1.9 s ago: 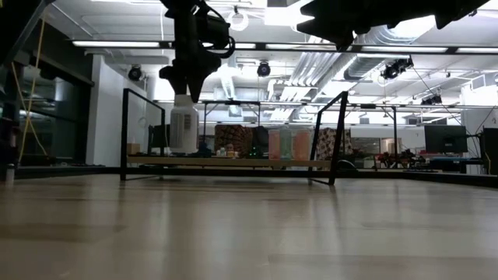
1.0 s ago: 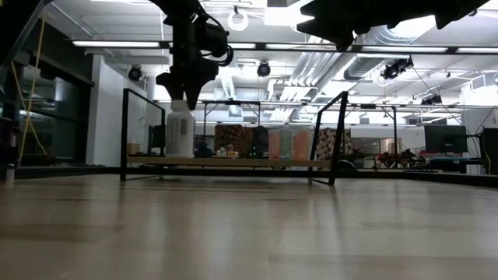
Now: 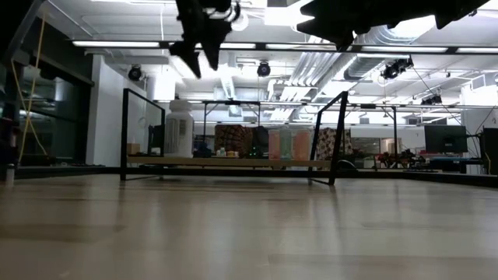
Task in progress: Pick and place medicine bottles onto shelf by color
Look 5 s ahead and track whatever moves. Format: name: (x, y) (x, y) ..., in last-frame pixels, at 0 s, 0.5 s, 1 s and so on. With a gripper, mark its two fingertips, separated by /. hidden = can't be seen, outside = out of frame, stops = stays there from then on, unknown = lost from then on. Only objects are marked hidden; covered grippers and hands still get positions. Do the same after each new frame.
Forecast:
small white medicine bottle: hidden hidden hidden hidden hidden hidden hidden hidden hidden (188, 96) (190, 113)
robot's left gripper: (199, 68)/(214, 61) outside outside outside outside outside outside outside outside (185, 59)/(189, 54) (186, 98)/(191, 96)

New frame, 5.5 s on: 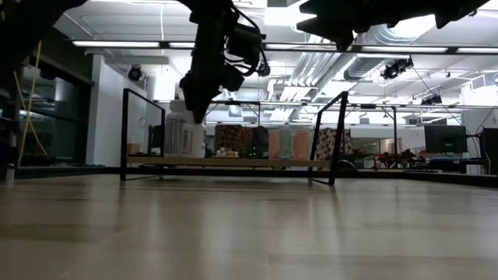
robot's left gripper: (191, 110)/(196, 110) (192, 112)/(197, 112) (192, 113)/(200, 114) (217, 82)/(229, 78) (241, 12)/outside outside (183, 26)/(186, 6) (144, 15)/outside (130, 33)/(128, 27) (131, 48)/(131, 48) (132, 44)/(132, 44)
robot's right gripper: (300, 10)/(296, 26) (300, 10)/(296, 26) (300, 10)/(296, 26) (300, 10)/(296, 26) (301, 17)/(298, 32) (296, 19)/(297, 32) (296, 19)/(297, 33) (296, 22)/(297, 35) (296, 21)/(297, 34) (306, 14)/(307, 27) (336, 36)/(336, 37)

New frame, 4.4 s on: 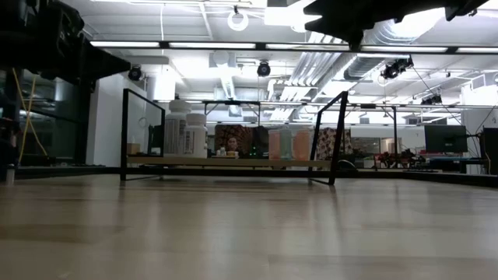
robot's right gripper: (302, 13)/(303, 27) (327, 29)/(327, 30) (377, 22)/(377, 23) (394, 21)/(394, 21) (393, 37)/(393, 37) (391, 51)/(391, 51) (391, 78)/(391, 78) (394, 66)/(394, 66) (385, 71)/(385, 71) stops

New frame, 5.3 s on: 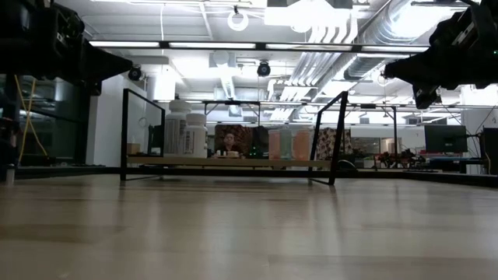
robot's left gripper: (132, 45)/(132, 45) (133, 48)/(133, 48) (134, 50)/(134, 50) (134, 50)/(134, 50) (133, 48)/(133, 48) (133, 47)/(133, 47) (133, 46)/(133, 46) (131, 42)/(131, 42) outside outside outside

